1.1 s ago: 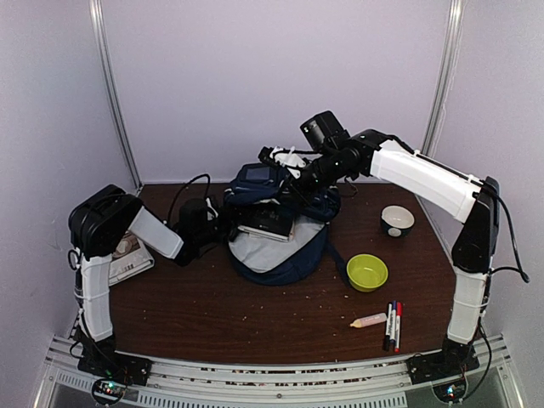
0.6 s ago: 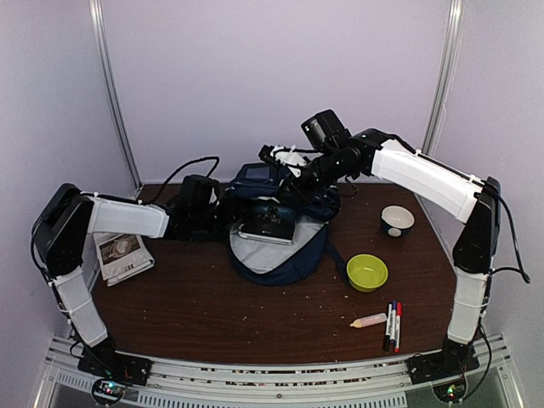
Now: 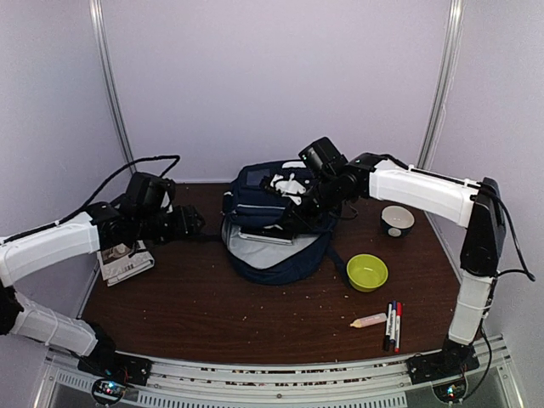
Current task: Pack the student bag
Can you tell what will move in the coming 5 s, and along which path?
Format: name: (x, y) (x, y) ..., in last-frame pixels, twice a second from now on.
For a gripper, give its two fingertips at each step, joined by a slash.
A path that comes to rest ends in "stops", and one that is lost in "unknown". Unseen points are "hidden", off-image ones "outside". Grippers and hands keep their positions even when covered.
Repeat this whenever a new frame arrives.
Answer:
white book with coffee photo: (123, 250) (123, 250) (123, 250) (123, 250) (123, 250) (123, 250) (123, 250) (150, 242) (164, 240) (164, 240) (164, 246)
left gripper: (202, 217)/(203, 228) (188, 220)/(182, 232) (173, 224)/(161, 237) (158, 228)/(140, 242) (143, 231)/(119, 246) (106, 224)/(78, 247) (114, 236)/(90, 258) (137, 234)/(114, 252) (150, 230)/(127, 245) (151, 210)/(127, 221) (165, 214)/(144, 221)
right gripper: (280, 227)/(286, 232) (276, 237)/(286, 241) (273, 247)/(285, 251) (270, 257)/(285, 260) (266, 267)/(284, 269) (266, 269)/(284, 270) (266, 269)/(284, 270) (263, 265)/(281, 266) (239, 243)/(259, 246) (225, 249)/(245, 252) (232, 255)/(252, 259)

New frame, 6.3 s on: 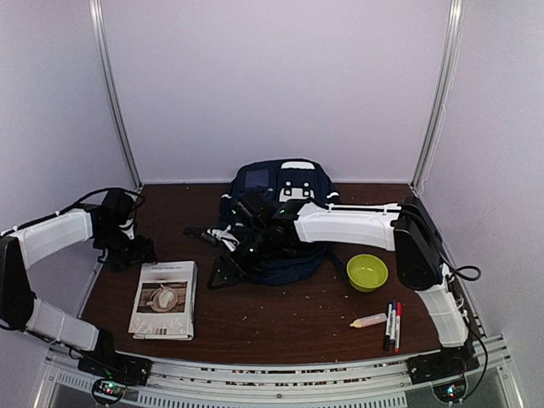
white book with coffee photo: (164, 299) (179, 297) (193, 296) (206, 294) (211, 293) (216, 292) (221, 290) (221, 290) (221, 290) (221, 289) (224, 287)
left gripper: (156, 260)/(129, 266) (169, 271)/(145, 279) (182, 282)/(160, 292) (194, 291)/(173, 303) (199, 287)/(178, 302) (204, 283)/(183, 302) (210, 280)/(187, 299) (202, 295)/(189, 308) (203, 308)/(196, 316) (206, 309)/(199, 317) (208, 309)/(202, 317)
right gripper: (208, 287)/(234, 284) (214, 287)/(236, 284) (219, 287)/(238, 284) (224, 286)/(240, 284) (229, 282)/(244, 282) (233, 278)/(247, 280) (236, 275)/(250, 278) (237, 276)/(251, 280) (237, 277)/(251, 280) (239, 277)/(253, 281) (253, 261)/(268, 265)

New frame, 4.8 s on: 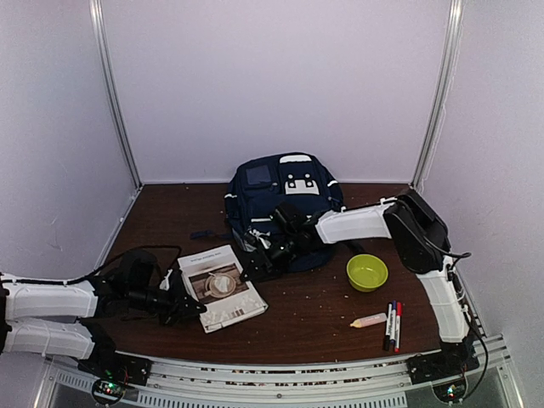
white book with coffee photo: (222, 287) (229, 287) (236, 293) (240, 291) (259, 285) (279, 278) (282, 263) (282, 245) (282, 235) stops
left gripper: (207, 309)/(201, 316) (210, 311)/(204, 318) (214, 316)/(209, 322) (217, 315)/(212, 321) (232, 309)/(228, 314) (253, 299)/(249, 304) (259, 281)/(255, 286) (261, 261)/(257, 266) (259, 251)/(255, 259) (247, 253)/(243, 267) (245, 244)/(232, 262)
right gripper: (241, 277)/(254, 281) (278, 239)/(294, 243) (300, 249)/(316, 251) (297, 245)/(308, 248) (292, 215)/(299, 219) (292, 199)/(299, 205) (292, 204)/(300, 208) (293, 210)/(301, 214) (293, 215)/(301, 219) (293, 221)/(301, 226) (294, 228)/(302, 233)

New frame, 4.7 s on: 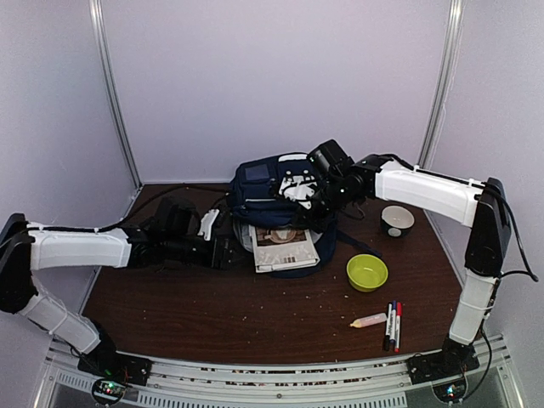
white book with coffee photo: (283, 235) (284, 236) (284, 239) (285, 241) (285, 241) (285, 241) (284, 221) (282, 217) (282, 217) (281, 218) (271, 225)
left gripper: (233, 250)/(230, 268) (253, 241)/(236, 258) (263, 237)/(249, 254) (269, 235)/(258, 251) (269, 234)/(259, 247) (265, 230)/(258, 240) (263, 225)/(258, 234) (261, 221)/(257, 228) (260, 219)/(256, 227) (256, 221)/(252, 229) (233, 240)/(225, 253)
right gripper: (293, 223)/(301, 227) (295, 231)/(303, 235) (297, 228)/(308, 233) (299, 229)/(318, 236) (301, 280)/(320, 279) (289, 280)/(306, 284) (285, 260)/(296, 265) (280, 253)/(289, 259) (289, 255)/(300, 261) (326, 262)/(338, 266) (339, 237)/(356, 241)

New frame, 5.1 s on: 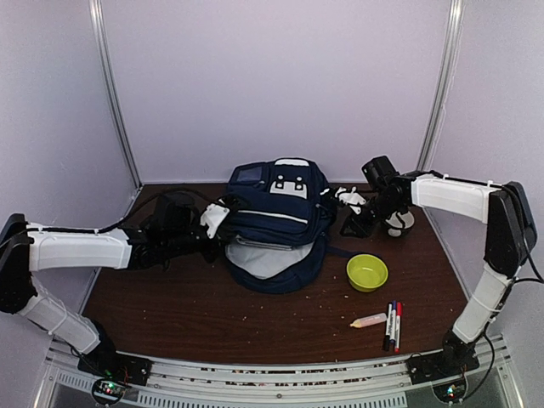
navy blue backpack: (278, 224) (275, 226) (275, 226) (275, 226) (275, 226) (275, 227) (273, 235) (266, 237) stops
left gripper: (230, 242)/(221, 256) (230, 256)/(219, 271) (232, 254)/(223, 268) (232, 254)/(224, 268) (233, 254)/(224, 268) (235, 257)/(227, 270) (220, 265)/(213, 276) (204, 279)/(196, 293) (204, 292)/(195, 308) (221, 292)/(209, 308) (223, 287)/(214, 302)
right gripper: (341, 234)/(359, 237) (331, 239)/(346, 241) (326, 242)/(341, 242) (325, 244)/(339, 244) (327, 245)/(337, 247) (310, 263)/(318, 265) (267, 283)/(274, 285) (227, 279)/(237, 282) (238, 271)/(253, 272) (254, 268)/(271, 269) (258, 267)/(276, 268)

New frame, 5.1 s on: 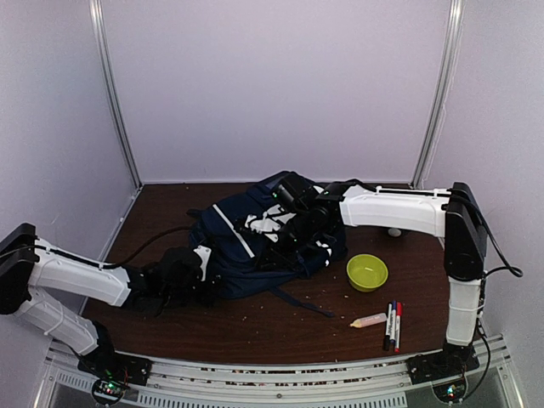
left gripper: (222, 286)/(214, 300) (213, 283)/(205, 300) (212, 283)/(205, 300) (213, 283)/(204, 300) (209, 273)/(198, 294) (207, 272)/(194, 294) (207, 272)/(194, 294) (208, 273)/(195, 294) (213, 275)/(202, 293) (212, 263)/(201, 279) (214, 248)/(209, 264)
right gripper: (258, 267)/(275, 268) (259, 280)/(273, 280) (247, 280)/(263, 281) (278, 282)/(288, 283) (310, 265)/(319, 267) (290, 269)/(303, 270) (248, 271)/(265, 274) (257, 279)/(270, 281) (288, 288)/(298, 289) (300, 295)/(310, 295) (301, 295)/(311, 295)

